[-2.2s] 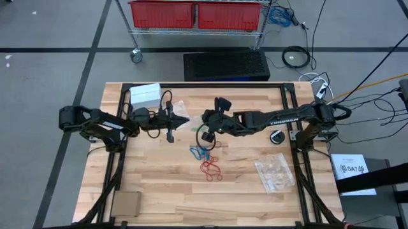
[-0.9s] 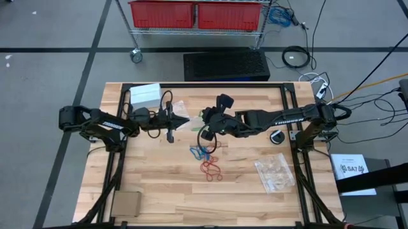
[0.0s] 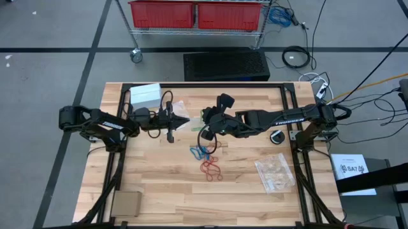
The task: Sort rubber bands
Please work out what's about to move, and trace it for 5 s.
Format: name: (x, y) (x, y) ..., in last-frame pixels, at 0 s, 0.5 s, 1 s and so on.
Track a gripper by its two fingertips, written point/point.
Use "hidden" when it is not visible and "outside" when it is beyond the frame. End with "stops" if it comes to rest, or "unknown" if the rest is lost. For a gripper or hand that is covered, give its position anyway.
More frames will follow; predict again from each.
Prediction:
green rubber band: (202, 115) (203, 116) hidden hidden hidden hidden (201, 122) (201, 118) (202, 121) (203, 125) (204, 126)
robot's left gripper: (190, 120)/(190, 120) (190, 120)/(190, 120) (190, 120)/(190, 120) (190, 120)/(190, 120) (190, 120)/(190, 120) (190, 120)/(190, 120) (190, 116)/(190, 116) (196, 116)/(196, 116) (203, 124)/(203, 124) (205, 130)/(205, 130) (206, 133)/(206, 133)
robot's right gripper: (204, 110)/(204, 110) (206, 108)/(206, 108) (206, 106)/(206, 106) (204, 112)/(204, 112) (201, 120)/(201, 120) (200, 123)/(202, 116) (229, 115)/(231, 112) (235, 130)/(235, 130) (221, 133)/(221, 133) (215, 130)/(218, 132) (216, 127)/(218, 130)

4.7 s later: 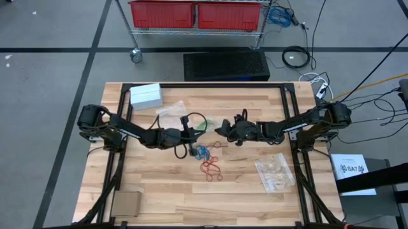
green rubber band: (203, 125) (205, 127) (205, 128) (205, 127) (207, 119) (208, 123) (211, 126) stops
robot's left gripper: (206, 131)/(206, 131) (206, 133)/(206, 133) (206, 133)/(206, 133) (207, 134)/(207, 135) (206, 124)/(207, 129) (204, 115)/(205, 120) (208, 115)/(208, 119) (212, 117)/(212, 121) (213, 120)/(213, 124) (214, 122)/(214, 123) (212, 118)/(212, 118)
robot's right gripper: (215, 130)/(218, 132) (217, 124)/(219, 128) (217, 121)/(220, 123) (218, 122)/(218, 122) (215, 116)/(215, 116) (218, 116)/(218, 116) (219, 122)/(219, 122) stops

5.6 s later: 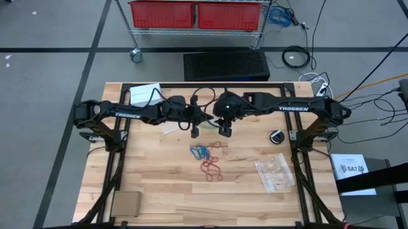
clear zip bag with green rubber bands: (212, 121) (210, 120) (210, 116) (211, 119) (214, 118) (212, 120) (212, 122) (215, 122) (217, 121) (225, 120) (228, 119)
empty clear zip bag: (173, 117) (173, 117) (173, 117) (173, 117) (173, 117) (173, 117) (173, 117) (174, 117) (175, 117) (180, 117) (192, 119)
green rubber band: (209, 125) (208, 125) (207, 119) (209, 123) (214, 124) (212, 127) (213, 129) (217, 128) (220, 126) (228, 127) hidden
robot's left gripper: (212, 117)/(212, 117) (210, 115)/(210, 115) (207, 108)/(207, 108) (206, 108)/(206, 108) (207, 108)/(207, 108) (203, 104)/(204, 105) (195, 99)/(196, 102) (177, 117)/(177, 117) (173, 123)/(173, 123) (183, 128)/(183, 128) (199, 126)/(199, 126)
robot's right gripper: (215, 122)/(216, 116) (215, 119)/(215, 118) (225, 121)/(225, 121) (233, 122)/(233, 122) (235, 115)/(235, 114) (237, 105)/(241, 97) (224, 124)/(224, 124) (224, 124)/(224, 124) (228, 124)/(228, 124) (240, 112)/(240, 112) (220, 128)/(221, 126)

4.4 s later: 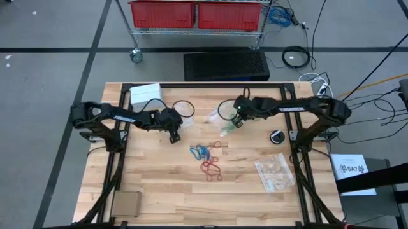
empty clear zip bag: (178, 117) (190, 118) (193, 120) (193, 120) (194, 120) (195, 119) stops
green rubber band: (228, 127) hidden hidden hidden hidden hidden hidden hidden (237, 123) stops
robot's left gripper: (180, 127)/(180, 127) (199, 127)/(199, 127) (191, 122)/(191, 122) (186, 120)/(186, 120) (182, 110)/(182, 110) (180, 111)/(180, 111) (180, 111)/(180, 112) (180, 111)/(180, 112) (181, 115)/(181, 115) (186, 115)/(186, 122) (191, 114)/(192, 120)
robot's right gripper: (241, 113)/(241, 113) (226, 124)/(226, 123) (205, 134)/(205, 129) (201, 132)/(201, 128) (201, 126)/(201, 126) (198, 131)/(198, 128) (195, 133)/(195, 129) (196, 131)/(196, 131) (198, 119)/(198, 119) (200, 114)/(200, 114) (199, 114)/(199, 114)

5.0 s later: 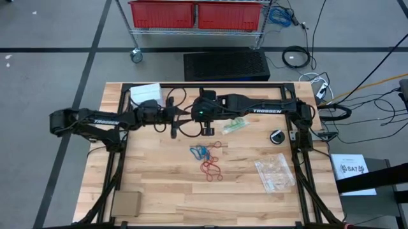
robot's right gripper: (199, 114)/(199, 114) (200, 115)/(200, 115) (199, 117)/(199, 113) (194, 118)/(195, 112) (195, 117)/(195, 116) (210, 121)/(210, 120) (221, 122)/(221, 122) (226, 126)/(227, 121) (208, 120)/(208, 119) stops

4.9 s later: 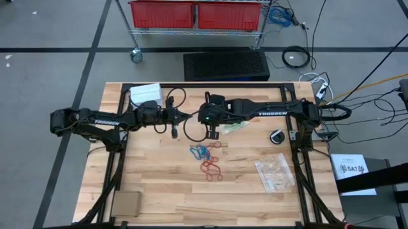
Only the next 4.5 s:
robot's right gripper: (206, 118)/(206, 118) (204, 115)/(204, 115) (204, 123)/(204, 123) (197, 121)/(198, 117) (198, 119)/(198, 119) (192, 120)/(193, 117) (195, 122)/(198, 114) (205, 126)/(208, 118) (204, 148)/(207, 141) (212, 149)/(213, 141)

